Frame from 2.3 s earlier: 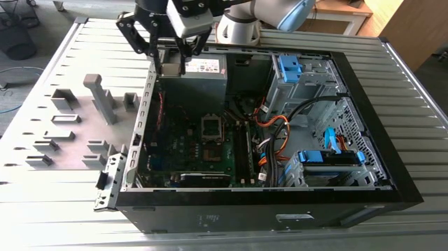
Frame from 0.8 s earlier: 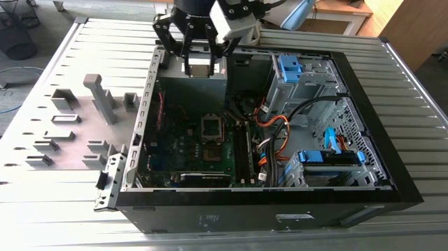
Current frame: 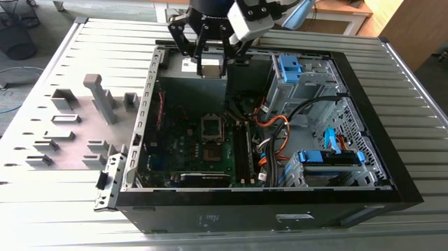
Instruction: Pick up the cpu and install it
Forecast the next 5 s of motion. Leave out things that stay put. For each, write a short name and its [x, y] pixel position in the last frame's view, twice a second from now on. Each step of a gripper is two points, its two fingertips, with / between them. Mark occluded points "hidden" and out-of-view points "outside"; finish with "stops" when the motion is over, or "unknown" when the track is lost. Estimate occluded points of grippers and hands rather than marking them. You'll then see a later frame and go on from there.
square silver CPU: [211, 71] [218, 71] [222, 71] [225, 72] [225, 76] [225, 80] [225, 83] [225, 87] [225, 92] [225, 95] [225, 95]
gripper: [222, 74]/[202, 74] [229, 74]/[209, 74] [234, 74]/[214, 74] [236, 74]/[215, 74] [236, 76]/[216, 76] [236, 80]/[216, 80] [237, 84]/[216, 85] [237, 90]/[216, 90] [237, 94]/[216, 95] stops

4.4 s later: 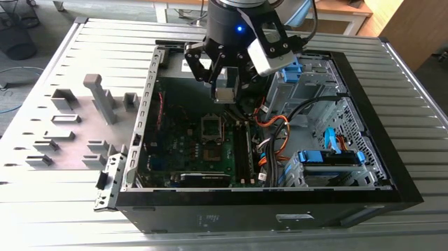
square silver CPU: [225, 95] [225, 95] [225, 96] [225, 96] [224, 99] [223, 101] [222, 104] [220, 106] [219, 108] stops
gripper: [236, 97]/[216, 97] [236, 97]/[216, 97] [236, 97]/[216, 97] [236, 98]/[216, 98] [236, 100]/[216, 100] [234, 103]/[215, 104] [233, 107]/[213, 107] [231, 109]/[212, 109] [231, 110]/[212, 111] stops

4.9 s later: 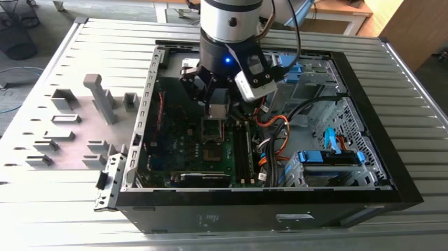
square silver CPU: [218, 111] [217, 111] [217, 112] [216, 113] [216, 116] [215, 120] [214, 124] [214, 128] [214, 132] [214, 135] [214, 138]
gripper: [229, 113]/[211, 113] [229, 114]/[210, 114] [229, 114]/[210, 114] [229, 115]/[210, 115] [228, 118]/[209, 118] [227, 122]/[209, 122] [227, 126]/[208, 126] [226, 130]/[208, 130] [226, 134]/[208, 134] [226, 137]/[208, 137] [226, 140]/[208, 140]

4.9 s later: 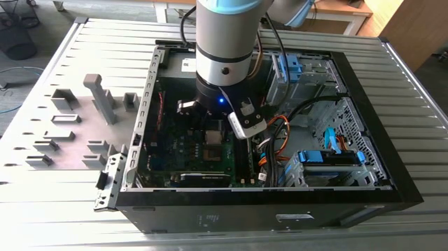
square silver CPU: [214, 137] [214, 139] [214, 140] [214, 141] [213, 143] [213, 144] [213, 146] [212, 147] stops
gripper: [226, 140]/[208, 140] [226, 142]/[208, 142] [226, 142]/[208, 142] [226, 143]/[208, 144] [226, 145]/[208, 145] [225, 146]/[208, 146] [225, 148]/[208, 148] [225, 150]/[208, 150] stops

